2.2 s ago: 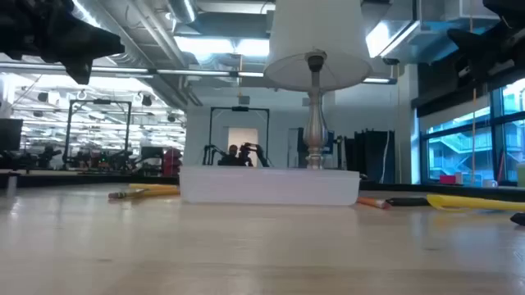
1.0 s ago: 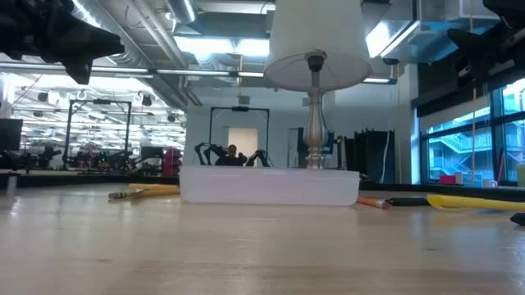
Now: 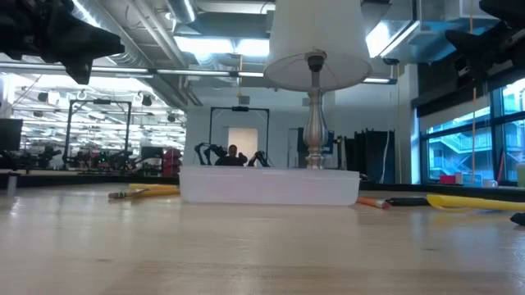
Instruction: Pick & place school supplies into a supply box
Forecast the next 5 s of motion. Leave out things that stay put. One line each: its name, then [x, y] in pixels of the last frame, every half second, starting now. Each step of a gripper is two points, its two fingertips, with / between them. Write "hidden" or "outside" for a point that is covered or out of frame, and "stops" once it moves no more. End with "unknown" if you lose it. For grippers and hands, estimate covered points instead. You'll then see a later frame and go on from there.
black pen: [415, 202] [415, 202] [415, 202] [415, 202] [415, 202] [415, 202] [415, 202] [415, 202] [401, 187] [367, 150] [333, 113]
robot's left gripper: [124, 48]/[120, 41] [124, 48]/[120, 41] [127, 53]/[125, 47] [128, 54]/[127, 50] [129, 59]/[128, 54] [129, 58]/[129, 54] [129, 58]/[129, 54] [129, 59]/[129, 54] [128, 65]/[128, 62] stops
robot's right gripper: [481, 6]/[448, 34] [457, 19]/[435, 48] [420, 70]/[422, 84] [422, 57]/[421, 73] [413, 6]/[413, 22] [384, 65]/[381, 74] [407, 150]/[389, 151] [419, 206]/[399, 202] [411, 211]/[405, 209] [416, 198]/[411, 197] [319, 106]/[317, 107]

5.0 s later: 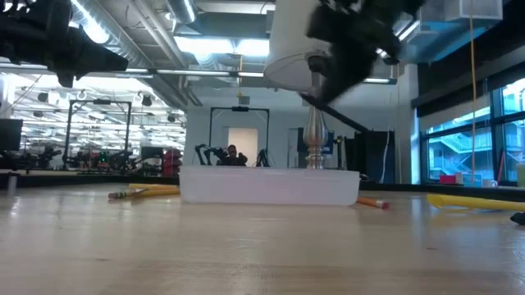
yellow pen: [481, 203] [481, 203] [481, 203] [481, 203] [481, 203] [481, 203] [481, 203] [481, 203] [481, 203] [477, 199] [461, 178]
robot's left gripper: [127, 67]/[128, 63] [127, 67]/[128, 63] [127, 67]/[128, 63] [127, 67]/[128, 63] [127, 67]/[128, 63] [127, 69]/[128, 66] [123, 76]/[125, 74] stops
robot's right gripper: [319, 106]/[317, 107] [248, 117]/[247, 118] [260, 186]/[258, 186] [258, 188]/[257, 188] [261, 156]/[259, 157] [335, 104]/[329, 109] [465, 152]/[449, 158] [457, 180]/[442, 181] [451, 177]/[436, 179] [463, 214]/[446, 212] [454, 207]/[450, 207]

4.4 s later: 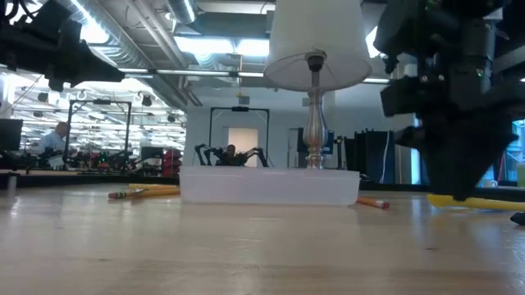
yellow pen: [481, 203] [464, 182] [448, 161] [352, 148] [276, 141] [276, 160] [277, 180] [277, 191] stops
robot's left gripper: [122, 78]/[125, 76] [122, 79]/[125, 77] [124, 74]/[126, 72] [125, 71]/[127, 68] [125, 72]/[128, 64] [127, 69]/[128, 59] [129, 66]/[125, 55] [137, 61]/[133, 53] [149, 66]/[149, 59] [106, 86]/[76, 75] outside
robot's right gripper: [457, 203]/[440, 202] [454, 212]/[450, 211] [407, 161]/[404, 161] [277, 78]/[278, 79] [246, 133]/[246, 134] [247, 145]/[246, 146] [256, 166]/[255, 167] [258, 185]/[257, 185] [256, 173]/[256, 174] [288, 126]/[287, 132] [298, 126]/[298, 133]

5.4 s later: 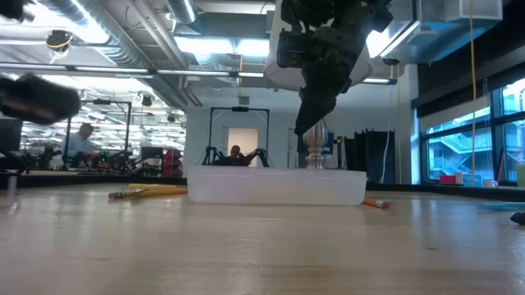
yellow pen: hidden hidden [89, 115] [199, 124] [258, 147] [255, 174] [251, 188] [250, 197] stops
black pen: [520, 219] [520, 219] [520, 219] [520, 219] [520, 219] [520, 219] [520, 219] [519, 218] [476, 176] [421, 124] [358, 100]
robot's left gripper: outside outside [55, 137]/[44, 136] [266, 101]/[266, 99] [274, 158]/[274, 157] [272, 179]/[272, 179] [272, 179]/[272, 179] [275, 177]/[275, 176] [316, 95]/[317, 93] [263, 16]/[261, 11] [179, 23]/[172, 10]
robot's right gripper: [298, 127]/[298, 134] [347, 129]/[342, 139] [407, 92]/[397, 104] [472, 118]/[455, 133] [493, 119]/[470, 133] [512, 157]/[482, 164] outside/[522, 228] outside/[523, 225] outside [496, 153]/[489, 153] [306, 55]/[305, 57]

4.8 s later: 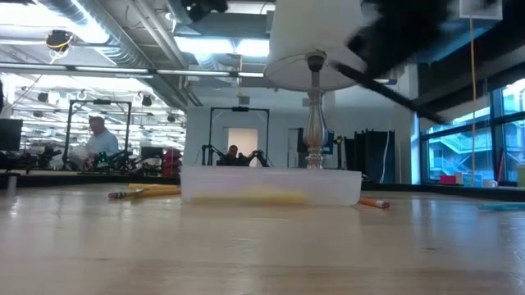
black pen: [389, 93] [312, 112] [263, 138] [260, 161] [261, 163] [270, 169] [281, 175] hidden hidden hidden hidden
robot's left gripper: [223, 8]/outside [88, 40]/[78, 23] [19, 15]/outside outside outside outside outside outside outside outside outside
robot's right gripper: [366, 84]/[363, 86] [265, 59]/[265, 61] [248, 138]/[248, 138] [251, 158]/[251, 159] [253, 160]/[253, 160] [261, 168]/[260, 169] [261, 177]/[260, 177] [261, 177]/[260, 177] [261, 177]/[260, 177] [252, 169]/[252, 170] [253, 170]/[253, 171]

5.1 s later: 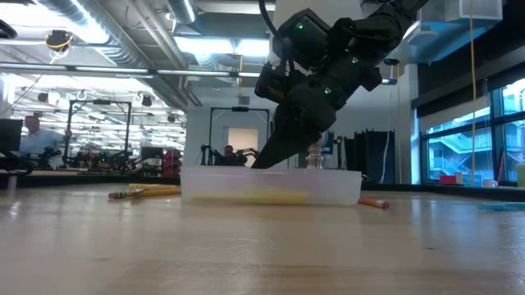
black pen: hidden hidden hidden [96, 87] [201, 85] [254, 119] [268, 163] hidden hidden hidden hidden
robot's left gripper: outside outside outside [152, 79]/[153, 77] [248, 69]/[249, 66] [272, 117]/[272, 116] [283, 167]/[284, 167] [291, 180]/[291, 179] [290, 187]/[290, 186] [290, 186]/[291, 185] [293, 155]/[297, 149]
robot's right gripper: [253, 170]/[253, 171] [251, 152]/[251, 154] [237, 49]/[236, 56] outside/[288, 5] [378, 23]/[374, 34] [415, 67]/[412, 77] [433, 94]/[432, 101] [491, 131]/[488, 135] [495, 136]/[493, 139] [494, 134]/[491, 138] [493, 133]/[487, 137]

